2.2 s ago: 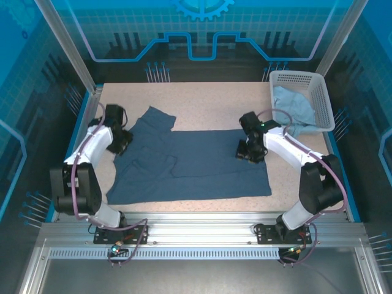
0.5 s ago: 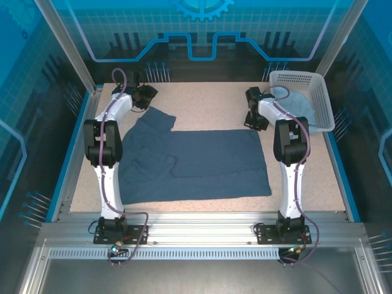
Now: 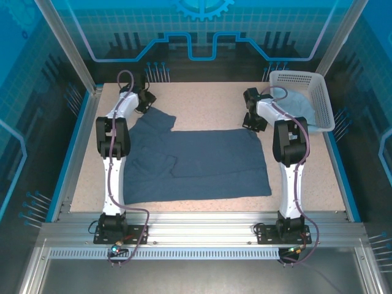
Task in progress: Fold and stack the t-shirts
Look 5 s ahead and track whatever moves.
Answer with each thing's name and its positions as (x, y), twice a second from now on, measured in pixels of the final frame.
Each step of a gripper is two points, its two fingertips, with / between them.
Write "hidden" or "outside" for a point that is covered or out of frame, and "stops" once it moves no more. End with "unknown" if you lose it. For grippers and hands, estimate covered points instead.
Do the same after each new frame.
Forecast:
robot's left gripper: (143, 106)/(149, 100) (147, 106)/(151, 101) (147, 110)/(148, 109) (146, 106)/(146, 106) (141, 103)/(143, 100) (145, 107)/(151, 100) (144, 107)/(153, 102) (145, 111)/(149, 109) (146, 112)/(147, 112) (137, 109)/(137, 109) (128, 130)/(128, 130)

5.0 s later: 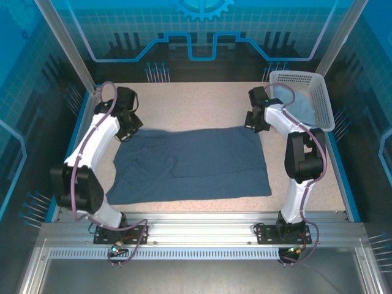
dark blue t-shirt: (189, 165) (191, 172) (190, 174) (190, 175) (190, 176) (190, 178) (190, 178) (190, 178) (190, 177) (192, 172) (198, 154)
robot's left gripper: (127, 130)/(128, 130) (116, 154)/(116, 154) (114, 165)/(115, 165) (116, 181)/(117, 181) (116, 188)/(116, 188) (116, 193)/(117, 192) (116, 192)/(121, 187) (115, 170)/(123, 161) (113, 159)/(121, 150) (119, 153)/(120, 152) (117, 135)/(123, 129)
robot's right gripper: (256, 125)/(256, 125) (258, 135)/(258, 135) (265, 143)/(265, 143) (265, 151)/(265, 151) (266, 157)/(266, 157) (267, 160)/(269, 161) (266, 157)/(268, 158) (263, 169)/(264, 169) (234, 153)/(237, 154) (227, 151)/(229, 152) (228, 132)/(232, 133)

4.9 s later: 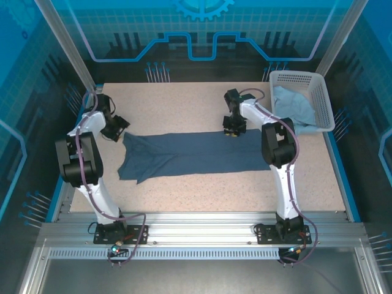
robot's left gripper: (116, 135)/(124, 128) (124, 148)/(129, 144) (127, 152)/(132, 149) (129, 151)/(133, 149) (127, 154)/(132, 150) (130, 151)/(131, 151) (130, 150)/(130, 150) (131, 161)/(131, 161) (130, 149)/(130, 149) (127, 142)/(127, 141) (127, 135)/(127, 134)
robot's right gripper: (229, 133)/(232, 134) (222, 134)/(228, 135) (213, 141)/(219, 142) stops

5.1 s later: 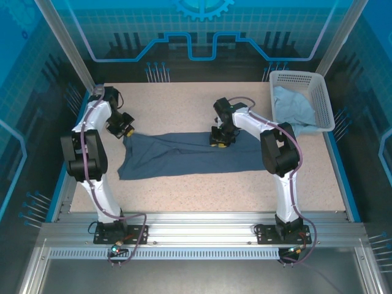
robot's left gripper: (127, 133)/(127, 133) (125, 139)/(132, 134) (144, 137)/(152, 133) (152, 144)/(156, 143) (156, 146)/(157, 146) (161, 161)/(163, 160) (159, 162)/(165, 159) (167, 170)/(172, 168) (159, 159)/(164, 156) (161, 165)/(166, 162) (168, 169)/(173, 166)

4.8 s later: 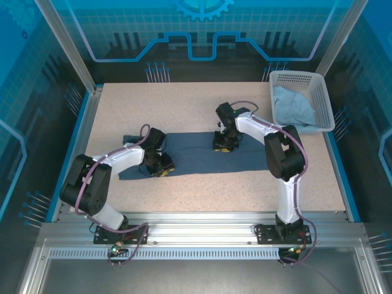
dark blue t-shirt: (198, 154) (198, 154) (198, 154) (198, 154) (198, 154) (198, 154) (199, 154) (200, 152) (201, 148) (204, 145) (208, 148)
robot's left gripper: (165, 170)/(170, 168) (168, 165)/(175, 162) (161, 166)/(169, 163) (169, 165)/(177, 163) (175, 165)/(182, 163) (159, 150)/(167, 146) (135, 151)/(140, 146) (135, 154)/(140, 149) (150, 157)/(154, 153) (156, 134)/(159, 130) (187, 101)/(190, 97)
robot's right gripper: (217, 148)/(223, 149) (218, 149)/(223, 150) (217, 149)/(223, 150) (217, 149)/(223, 150) (217, 149)/(223, 150) (217, 147)/(223, 148) (217, 147)/(223, 148) (230, 137)/(235, 138) (236, 139)/(241, 140) (239, 146)/(244, 147) (216, 167)/(221, 171)

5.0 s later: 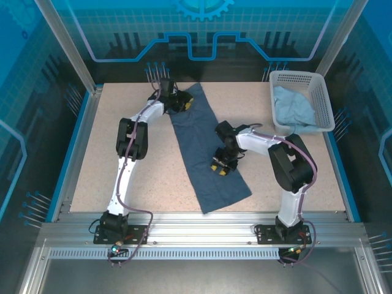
dark blue t-shirt: (208, 148) (207, 150) (209, 149) (208, 145) (208, 145) (208, 145) (208, 145) (208, 145) (208, 145) (207, 143) (206, 138)
robot's left gripper: (187, 101)/(190, 97) (180, 101)/(183, 97) (186, 123)/(188, 120) (194, 113)/(196, 110) (184, 114)/(191, 106) (177, 184)/(187, 181) (182, 199)/(191, 197) (188, 195)/(190, 195) stops
robot's right gripper: (216, 167)/(220, 171) (208, 124)/(212, 125) (207, 122)/(211, 123) (217, 120)/(221, 122) (218, 113)/(226, 118) (231, 160)/(241, 165) (237, 190)/(247, 192) (231, 193)/(242, 195) (229, 196)/(238, 199) (231, 198)/(231, 198) (229, 193)/(229, 193)

